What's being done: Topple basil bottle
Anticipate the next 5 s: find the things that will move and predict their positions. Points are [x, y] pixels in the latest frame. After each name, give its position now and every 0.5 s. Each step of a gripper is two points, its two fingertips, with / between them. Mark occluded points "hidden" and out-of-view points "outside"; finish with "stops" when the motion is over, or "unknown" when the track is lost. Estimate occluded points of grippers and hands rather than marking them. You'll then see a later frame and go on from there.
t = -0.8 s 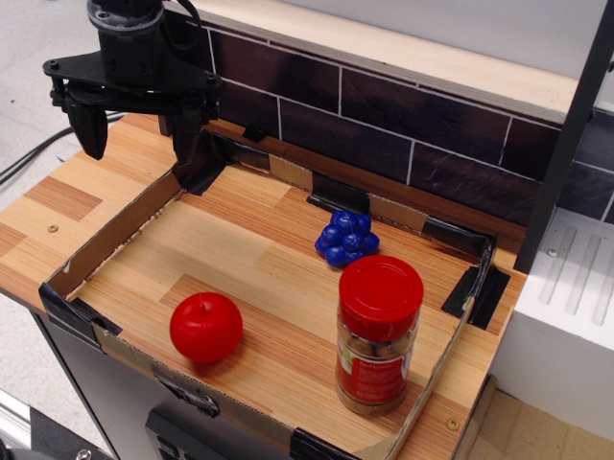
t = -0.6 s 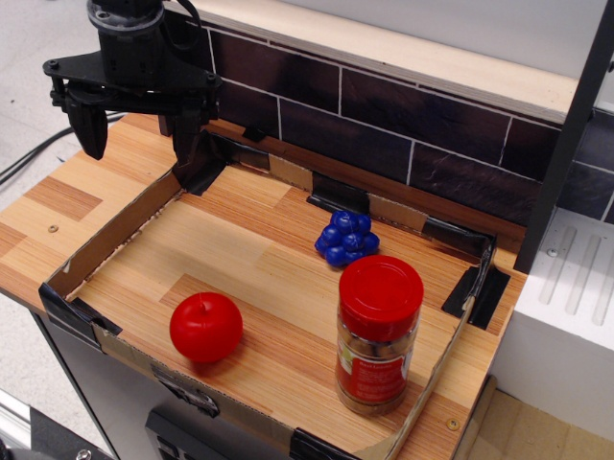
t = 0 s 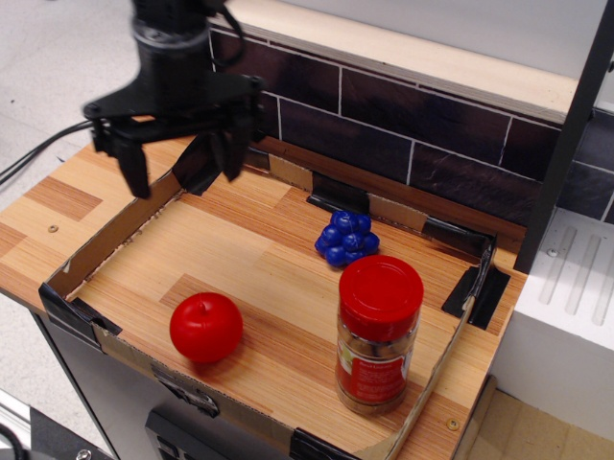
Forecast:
basil bottle with red lid: [377, 334] [378, 335] [380, 339] [383, 343] [386, 349] [388, 350] [388, 327] [388, 304] [357, 300] [343, 310] [342, 322]
black robot gripper: [142, 197]/[232, 180] [211, 231]/[297, 202] [266, 282]/[347, 240] [321, 332]/[398, 277] [352, 352]/[420, 295] [368, 355]/[429, 300] [352, 319]/[413, 269] [336, 282]/[397, 238] [291, 284]/[346, 240] [271, 302]/[324, 257] [268, 317]/[325, 272]

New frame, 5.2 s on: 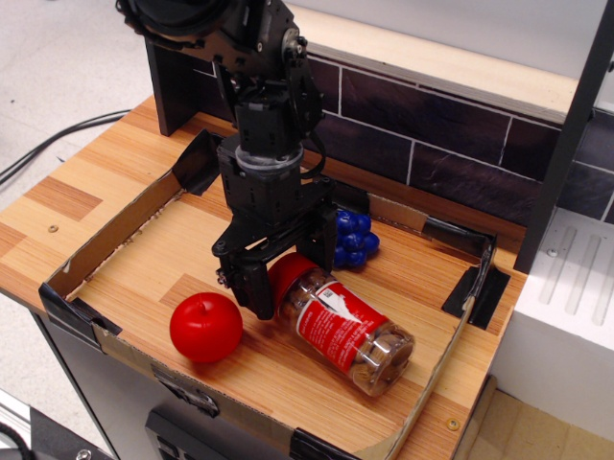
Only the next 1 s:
basil bottle with red lid: [340, 324] [345, 318] [351, 311]
black robot gripper: [264, 318]/[324, 274] [273, 302]/[337, 259] [282, 285]/[350, 243]

